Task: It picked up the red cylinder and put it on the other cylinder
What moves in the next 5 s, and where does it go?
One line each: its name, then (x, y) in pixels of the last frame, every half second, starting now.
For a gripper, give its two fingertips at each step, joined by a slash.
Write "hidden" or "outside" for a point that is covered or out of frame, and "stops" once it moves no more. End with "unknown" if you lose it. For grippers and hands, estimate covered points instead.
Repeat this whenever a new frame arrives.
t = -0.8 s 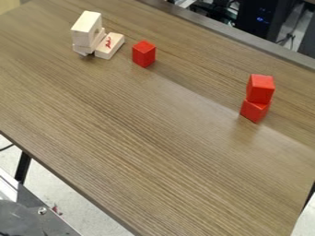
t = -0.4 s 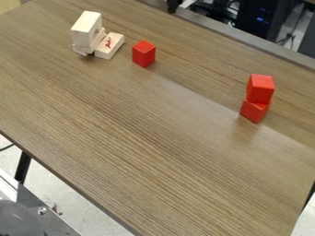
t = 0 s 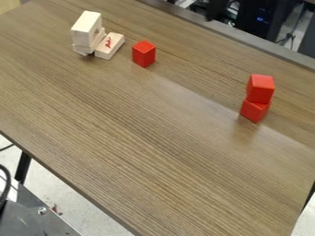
red cube: (260, 89) (260, 89) (260, 89) (260, 89) (260, 89) (260, 89) (262, 90) (264, 88) (253, 69) (222, 37) (191, 17)
black robot gripper: (209, 21)/(251, 31) (217, 28)/(260, 40) (226, 41)/(270, 52) (238, 63)/(282, 71) (246, 76)/(289, 85) (246, 85)/(288, 94) (249, 89)/(289, 99) (248, 91)/(279, 99) (236, 74)/(266, 80) (207, 41)/(235, 48) (179, 20)/(204, 30)

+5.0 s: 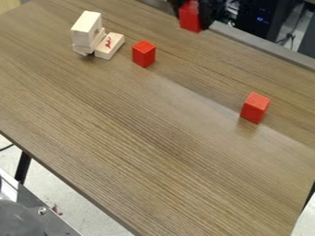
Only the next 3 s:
red cube: (191, 17) (167, 19) (150, 23) (145, 27) (144, 30) (142, 32) (141, 36)
black robot gripper: (179, 20)/(204, 30) (156, 22)/(179, 32) (140, 24)/(161, 35) (135, 28)/(155, 39) (134, 30)/(153, 42) (133, 32)/(152, 45) (132, 36)/(150, 49)

